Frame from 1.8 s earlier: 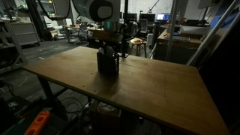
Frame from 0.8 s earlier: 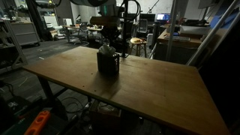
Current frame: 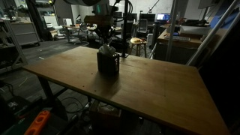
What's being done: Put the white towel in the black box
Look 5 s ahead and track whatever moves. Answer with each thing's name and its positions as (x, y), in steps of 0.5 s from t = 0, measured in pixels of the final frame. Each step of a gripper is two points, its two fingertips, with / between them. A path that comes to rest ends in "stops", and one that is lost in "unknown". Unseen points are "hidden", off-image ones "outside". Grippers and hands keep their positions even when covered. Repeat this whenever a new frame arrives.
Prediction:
gripper: (107, 43)/(106, 43) (107, 46)/(107, 46) (109, 49)/(108, 49) (109, 52)/(108, 52) (108, 54)/(107, 54) (108, 60)/(107, 60) (109, 60)/(108, 60) (114, 53)/(112, 53) (114, 45)/(113, 45) (108, 42)/(106, 42) (105, 39)/(97, 39)

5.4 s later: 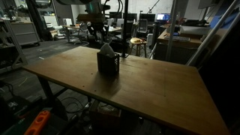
gripper: (104, 41)/(98, 41) (105, 43)/(99, 43) (107, 43)/(100, 43) (108, 45)/(102, 45) (107, 46)/(105, 46) (108, 46)/(107, 46) (111, 47)/(110, 47) (107, 50)/(106, 50) (103, 51)/(102, 50) (105, 48)/(99, 46) (105, 45)/(102, 45)

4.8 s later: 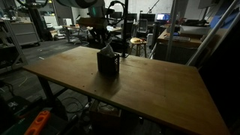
white towel: (108, 56) (108, 56) (108, 56) (108, 56) (108, 56) (108, 57) (109, 58) (109, 60) (109, 62) hidden hidden
gripper: (104, 46)/(101, 45) (106, 46)/(103, 45) (110, 46)/(104, 46) (110, 45)/(105, 45) (112, 48)/(108, 47) (112, 49)/(112, 49) (114, 49)/(113, 49) (111, 52)/(110, 52) (108, 56)/(108, 55) (110, 56)/(109, 56) (111, 58)/(111, 58)

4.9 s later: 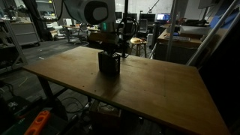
gripper: (111, 58)/(111, 57) (110, 58)/(109, 58) (108, 59)/(108, 59) (108, 59)/(107, 58) (111, 59)/(104, 58) (114, 56)/(103, 56) (110, 54)/(102, 54) (109, 50)/(101, 50) (103, 49)/(102, 49) stops

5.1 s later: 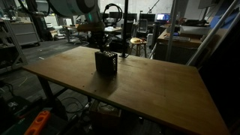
gripper: (103, 50)/(102, 50) (105, 50)/(104, 50) (106, 54)/(106, 54) (106, 55)/(106, 55) (105, 57)/(105, 57) (106, 58)/(105, 58) (106, 59)/(105, 59) (108, 59)/(107, 59) (109, 61)/(108, 61) (108, 62)/(108, 62) (109, 63)/(109, 63)

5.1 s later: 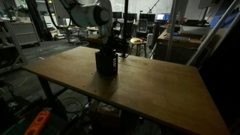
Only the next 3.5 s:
gripper: (109, 63)/(109, 63) (109, 63)/(108, 62) (109, 60)/(108, 59) (107, 57)/(106, 57) (106, 54)/(106, 54) (107, 50)/(106, 50) (110, 44)/(106, 43) (111, 40)/(100, 38)

